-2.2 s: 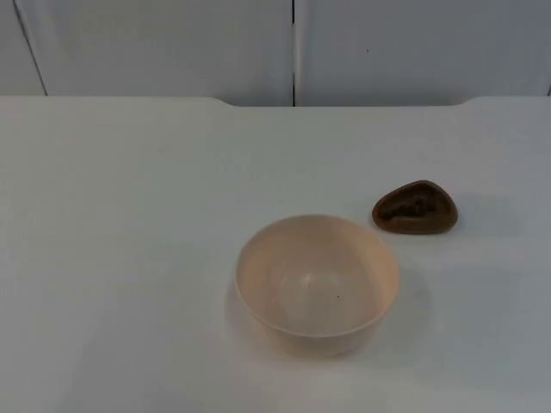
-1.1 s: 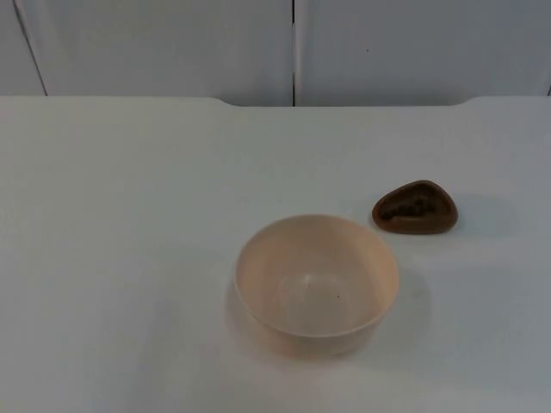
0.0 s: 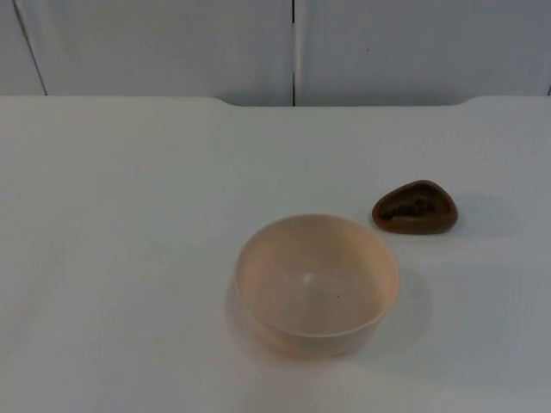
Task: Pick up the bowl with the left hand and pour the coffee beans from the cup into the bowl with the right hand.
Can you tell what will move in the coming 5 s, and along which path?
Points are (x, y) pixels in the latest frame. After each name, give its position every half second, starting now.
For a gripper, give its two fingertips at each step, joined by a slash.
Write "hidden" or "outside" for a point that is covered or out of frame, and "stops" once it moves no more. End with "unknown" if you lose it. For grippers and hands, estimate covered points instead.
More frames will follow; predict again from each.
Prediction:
pale pink bowl: (317, 285) (317, 285) (317, 285) (317, 285) (317, 285) (317, 285) (317, 285) (311, 285) (300, 285) (302, 235) (269, 250)
robot's left gripper: outside outside (60, 100)/(146, 89) (149, 168)/(235, 163) (192, 221)/(275, 218) (202, 247)/(278, 246) (205, 288)/(268, 291) (219, 293)/(263, 294) (245, 289)/(246, 289) (252, 233)/(253, 233) (203, 249)/(204, 249)

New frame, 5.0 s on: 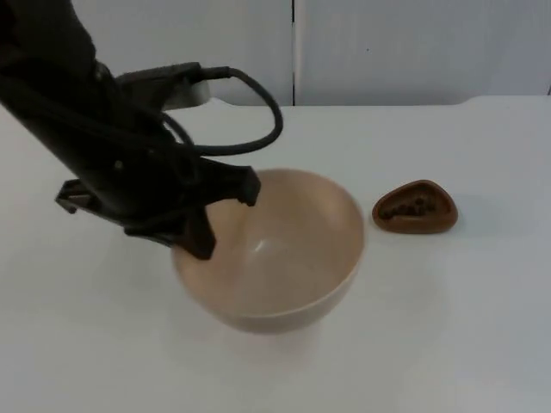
pale pink bowl: (269, 250) (244, 262) (219, 273) (207, 271) (202, 259) (208, 260) (212, 258) stops
robot's left gripper: (203, 249)/(204, 249) (147, 264)/(148, 265) (136, 267)/(137, 268) (147, 266)/(148, 266) (135, 258)/(136, 258) stops
robot's right gripper: outside outside outside outside outside outside outside (505, 17)/outside (456, 42)/(533, 39) (443, 112)/(517, 103) (437, 160)/(505, 149)

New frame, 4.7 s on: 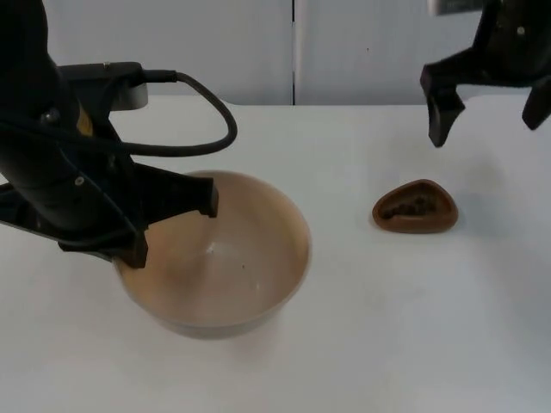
brown triangular cup: (416, 209) (416, 209) (416, 209) (416, 209) (416, 203) (417, 200) (422, 172) (440, 118) (388, 105) (352, 97) (329, 93)
coffee beans: (412, 208) (412, 208) (412, 208) (412, 208) (413, 203) (413, 200) (416, 176) (429, 121) (373, 111) (336, 106) (313, 106)
robot's right gripper: (443, 136)/(514, 125) (431, 177)/(497, 167) (425, 208)/(480, 199) (430, 209)/(467, 204) (440, 204)/(451, 202) (441, 199)/(451, 198) (443, 166)/(452, 165) (462, 109)/(471, 108) (429, 72)/(437, 69) (347, 99)/(356, 93) (326, 73)/(334, 62)

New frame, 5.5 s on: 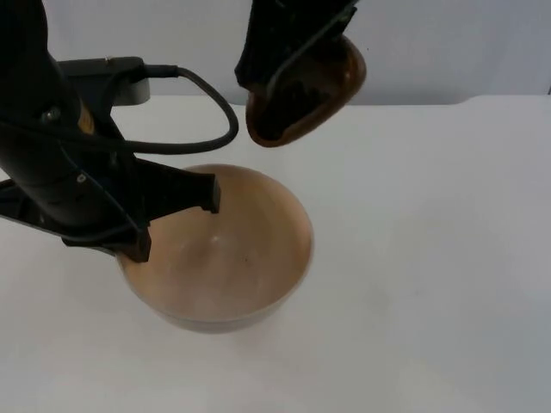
pale pink bowl: (215, 248) (215, 248) (215, 248) (215, 248) (215, 248) (215, 248) (216, 247) (217, 246) (215, 249) (213, 251) (205, 240)
brown triangular cup: (305, 89) (282, 46) (273, 35) (269, 21) (259, 9) (260, 3) (270, 16) (282, 33) (302, 65) (321, 97) (345, 101)
coffee beans: (290, 105) (269, 69) (257, 63) (219, 294) (220, 298) (220, 297) (220, 296) (221, 296) (219, 298) (217, 300) (212, 289)
robot's right gripper: (311, 48)/(318, 35) outside outside outside outside outside outside outside (299, 27)/(304, 12) (335, 60)/(344, 50) (345, 86)/(354, 80)

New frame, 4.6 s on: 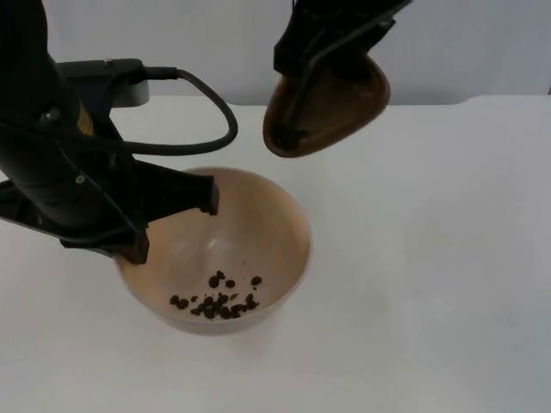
pale pink bowl: (213, 251) (204, 238) (195, 224) (190, 220) (192, 232) stops
brown triangular cup: (325, 103) (350, 101) (375, 99) (396, 131) (410, 216) (417, 278) (416, 289) (414, 288) stops
coffee beans: (217, 300) (210, 286) (204, 272) (200, 266) (202, 272) (204, 271) (210, 268) stops
robot's left gripper: (140, 254)/(141, 253) (141, 252)/(142, 252) (154, 225)/(156, 225) (118, 226)/(119, 226) (134, 235)/(135, 235) (138, 240)/(139, 240) (131, 243)/(147, 242) (108, 242)/(170, 237) (92, 129)/(160, 121) (43, 10)/outside outside
robot's right gripper: (339, 70)/(348, 60) (346, 84)/(355, 79) (380, 78)/(388, 75) (424, 122)/(433, 120) (435, 208)/(444, 207) (444, 263)/(453, 262) (440, 281)/(450, 280) (410, 266)/(461, 262) (423, 128)/(479, 127) outside outside

